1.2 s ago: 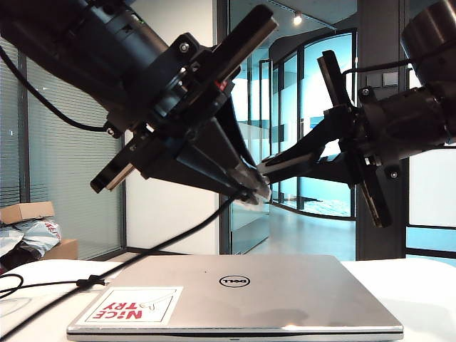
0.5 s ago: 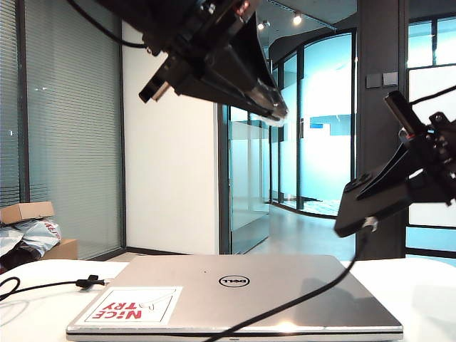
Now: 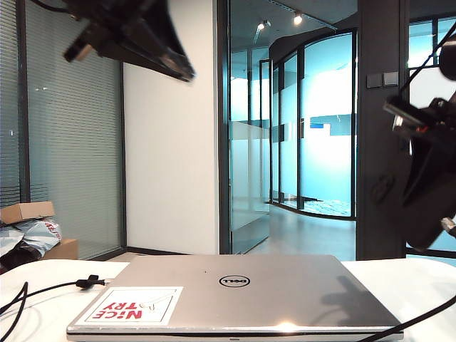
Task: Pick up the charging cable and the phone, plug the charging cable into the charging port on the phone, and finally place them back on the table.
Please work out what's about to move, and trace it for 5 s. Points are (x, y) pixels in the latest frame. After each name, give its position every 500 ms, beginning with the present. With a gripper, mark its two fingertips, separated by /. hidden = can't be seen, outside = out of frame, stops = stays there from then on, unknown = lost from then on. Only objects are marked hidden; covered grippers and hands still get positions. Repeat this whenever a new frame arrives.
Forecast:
black smartphone: (418, 208) (432, 266) (428, 291) (425, 302) (424, 306) stops
black charging cable: (57, 287) (37, 294) stops
robot's left gripper: (192, 79)/(195, 77) (173, 74)/(175, 72) (171, 76)/(174, 74) (171, 76)/(173, 74) (147, 72)/(150, 70) (122, 113)/(124, 112) (118, 148)/(120, 147) (119, 92)/(121, 90) outside outside outside
robot's right gripper: (405, 203)/(408, 205) (426, 269)/(430, 270) (420, 283)/(445, 290) (444, 235)/outside (439, 137)/(439, 137) outside outside stops

